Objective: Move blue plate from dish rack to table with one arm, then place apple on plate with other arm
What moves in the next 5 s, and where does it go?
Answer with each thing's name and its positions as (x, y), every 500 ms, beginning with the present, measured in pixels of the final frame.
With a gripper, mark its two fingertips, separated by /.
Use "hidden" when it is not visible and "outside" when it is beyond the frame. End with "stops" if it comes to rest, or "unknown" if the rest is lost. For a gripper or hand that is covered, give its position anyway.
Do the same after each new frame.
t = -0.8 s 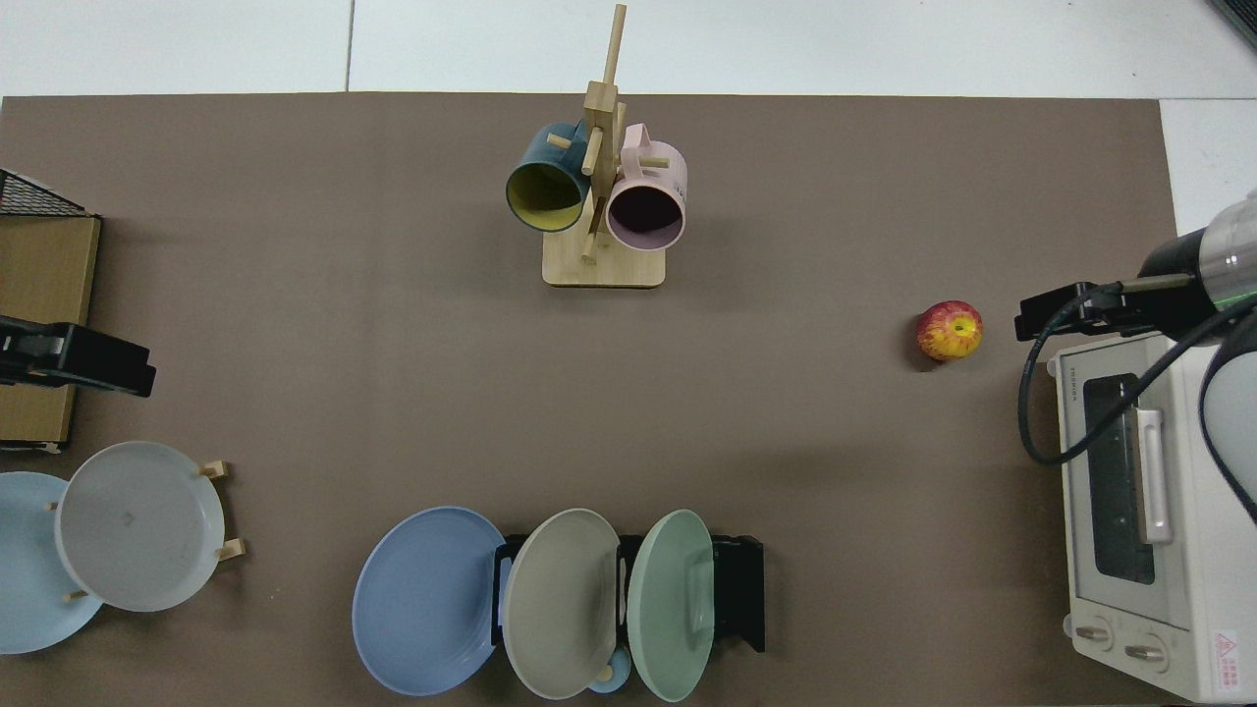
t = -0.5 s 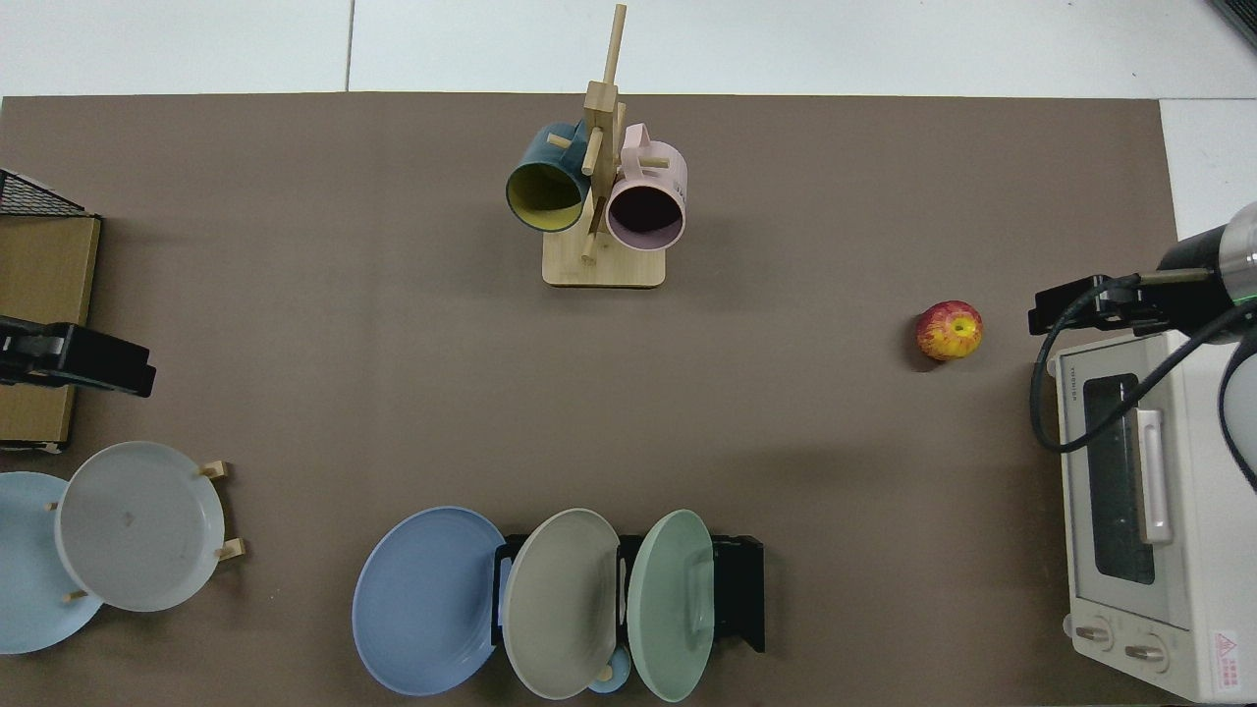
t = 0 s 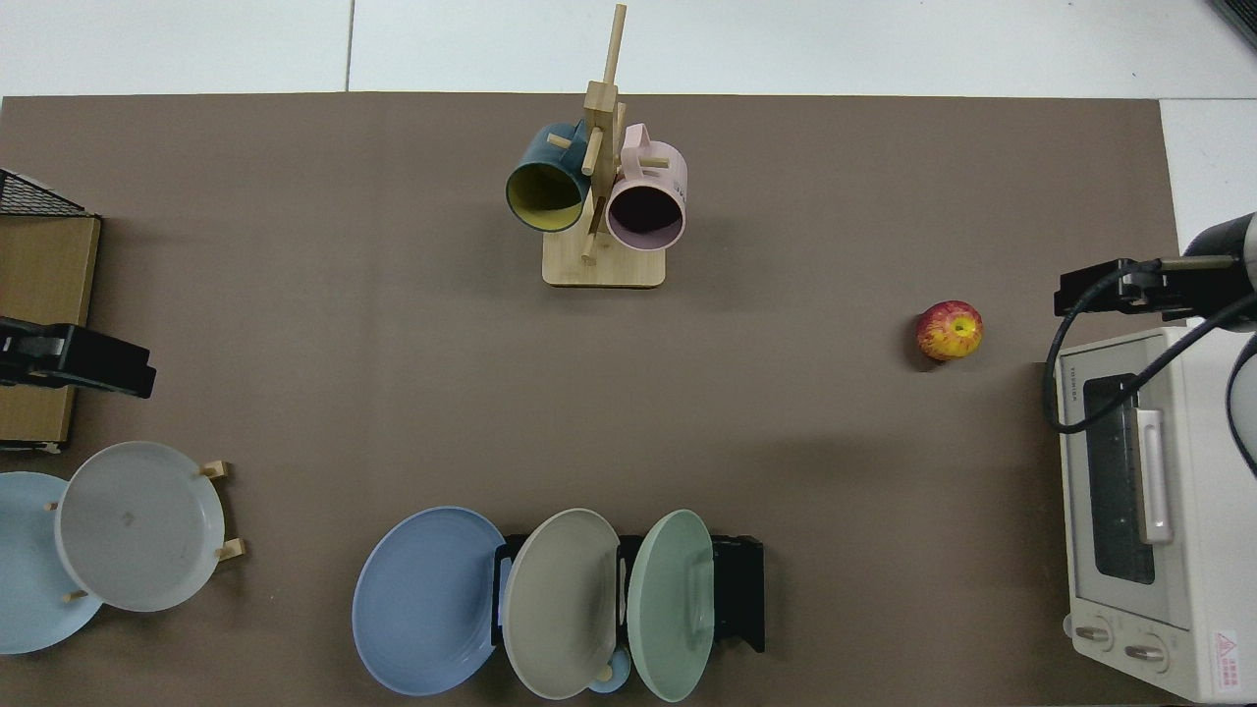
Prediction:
blue plate: (428, 601) (428, 601) (428, 601) (428, 601) (418, 582) (402, 559) (434, 458) (549, 403) (591, 405) (612, 407) (607, 409)
red-yellow apple: (949, 330) (949, 330) (949, 330) (949, 330) (949, 330) (949, 330) (961, 308) (990, 318) (953, 324) (909, 331) (797, 348)
robot's left gripper: (166, 411)/(43, 401) (328, 522)/(230, 504) (390, 564)/(308, 545) (401, 591)/(358, 580) (377, 586)/(369, 584) (308, 508)/(299, 506) (399, 420)/(393, 420) (493, 404)/(487, 405) (552, 401)/(540, 402) (533, 396)/(500, 395) (374, 370)/(322, 362)
robot's right gripper: (1165, 301)/(1064, 296) (1125, 258)/(1033, 253) (1039, 270)/(961, 267) (982, 319)/(912, 321) (971, 332)/(909, 335) (972, 314)/(918, 317) (998, 304)/(935, 308) (1021, 315)/(948, 316) (964, 323)/(895, 326) (893, 332)/(825, 331) (784, 343)/(719, 338)

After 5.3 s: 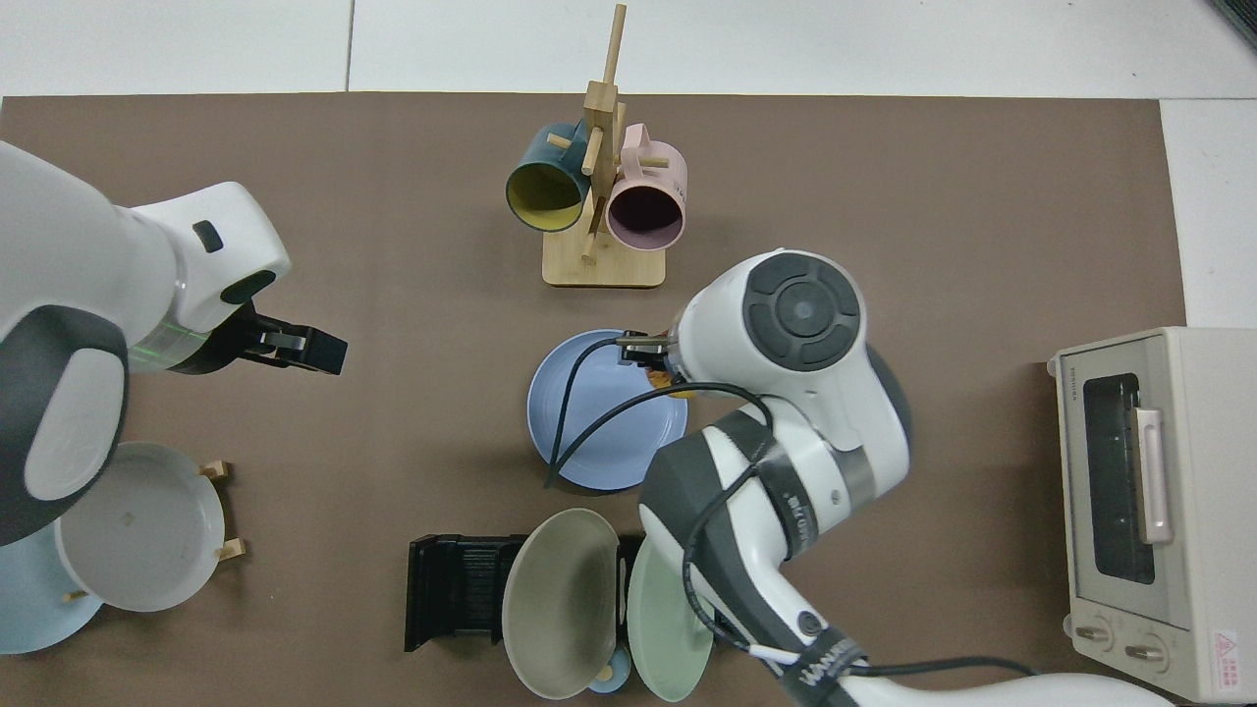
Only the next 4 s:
red-yellow apple: (676, 367) hidden hidden hidden (603, 414) stops
robot's left gripper: (319, 364)/(218, 345) (290, 372)/(181, 350) (271, 371)/(162, 352) (242, 381)/(132, 364) (229, 384)/(119, 366) (218, 382)/(107, 366) stops
robot's right gripper: (686, 377)/(626, 371) (651, 397)/(597, 392) (645, 402)/(591, 397) (634, 421)/(567, 418) (680, 374)/(607, 365) (896, 302)/(810, 290) (1068, 298)/(975, 288) (1119, 303)/(1022, 292) (1159, 320)/(1060, 310)

